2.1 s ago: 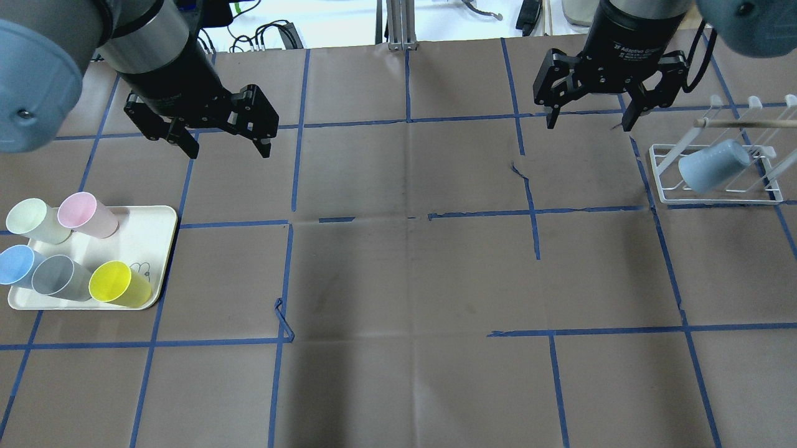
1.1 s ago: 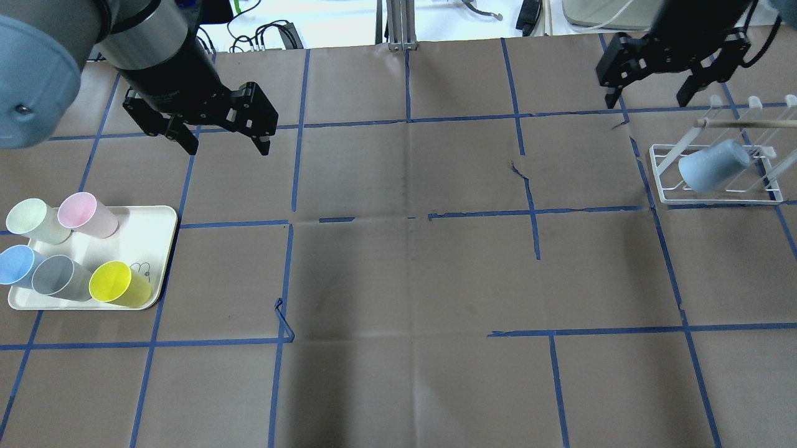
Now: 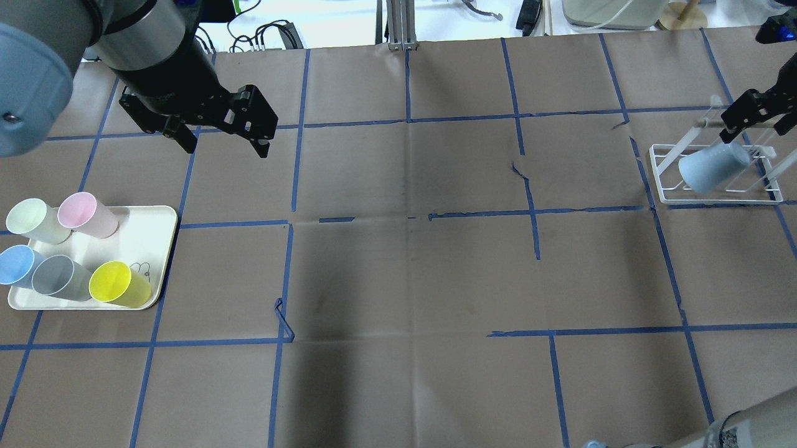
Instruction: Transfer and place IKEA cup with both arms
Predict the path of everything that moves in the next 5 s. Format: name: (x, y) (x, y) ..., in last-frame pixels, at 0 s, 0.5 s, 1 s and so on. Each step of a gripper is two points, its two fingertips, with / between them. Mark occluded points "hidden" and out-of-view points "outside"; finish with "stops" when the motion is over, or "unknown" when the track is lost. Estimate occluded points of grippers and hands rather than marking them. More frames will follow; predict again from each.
light blue cup: (714, 165) (714, 165) (713, 165) (713, 165) (712, 166) (711, 167) (710, 166) (716, 160) (726, 153) (752, 133) (749, 122)
robot's right gripper: (726, 138)/(777, 130) (711, 153)/(760, 146) (703, 163)/(751, 156) (696, 174)/(742, 167) (698, 167)/(746, 160) (699, 163)/(743, 156) (704, 160)/(740, 154) (710, 154)/(745, 149) (721, 144)/(757, 138) (752, 121)/(792, 114) (751, 103)/(790, 101)

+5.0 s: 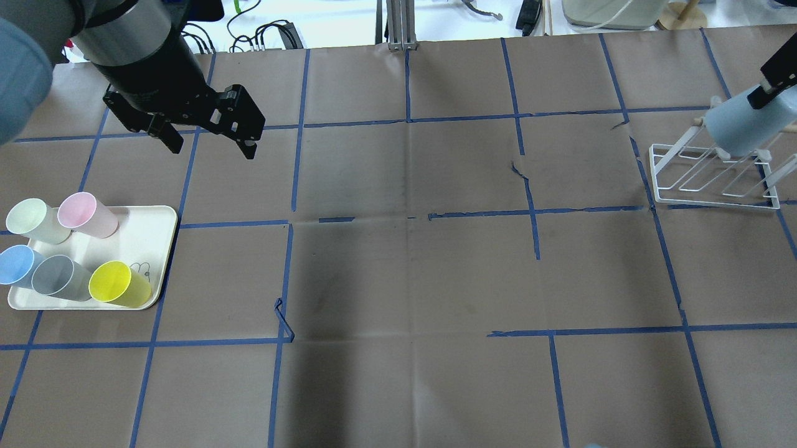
light blue cup: (748, 122) (613, 109) (478, 96) (430, 99) (398, 105) (365, 111) (365, 109) (364, 108) (364, 109) (365, 109) (366, 115)
robot's left gripper: (182, 147)/(249, 152) (142, 142)/(200, 157) (141, 171)/(176, 171) (173, 189)/(185, 160) (204, 154)/(198, 109) (265, 131)/(260, 77) (317, 134)/(319, 84) (324, 131)/(327, 84) (331, 126)/(336, 78) (339, 121)/(345, 83) (348, 104)/(349, 102)
robot's right gripper: (749, 104)/(788, 102) (628, 100)/(652, 115) (488, 74)/(501, 110) (404, 86)/(409, 125) (387, 94)/(392, 132) stops

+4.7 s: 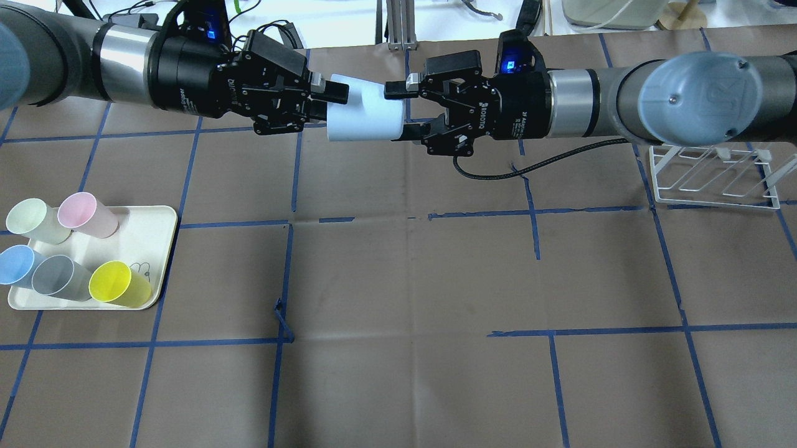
light blue cup: (365, 109) (367, 118) (364, 118) (339, 145) (259, 179) (173, 201) (132, 214) (127, 222) (133, 228) stops
robot's left gripper: (342, 118)/(347, 88) (348, 103)/(349, 102) (347, 103)/(347, 102) (329, 125)/(329, 124) (261, 180)/(262, 180) (174, 198)/(176, 199) (136, 216)/(137, 217) (130, 223)/(131, 223) (136, 230)/(137, 231) (131, 226)/(147, 232) (114, 199)/(155, 212)
robot's right gripper: (384, 94)/(389, 132) (384, 93)/(390, 131) (392, 79)/(398, 133) (439, 78)/(448, 128) (473, 92)/(507, 124) (507, 104)/(567, 109) (532, 108)/(597, 104) (551, 100)/(617, 100) (554, 97)/(620, 101) (553, 101)/(619, 106) (554, 103)/(620, 108)

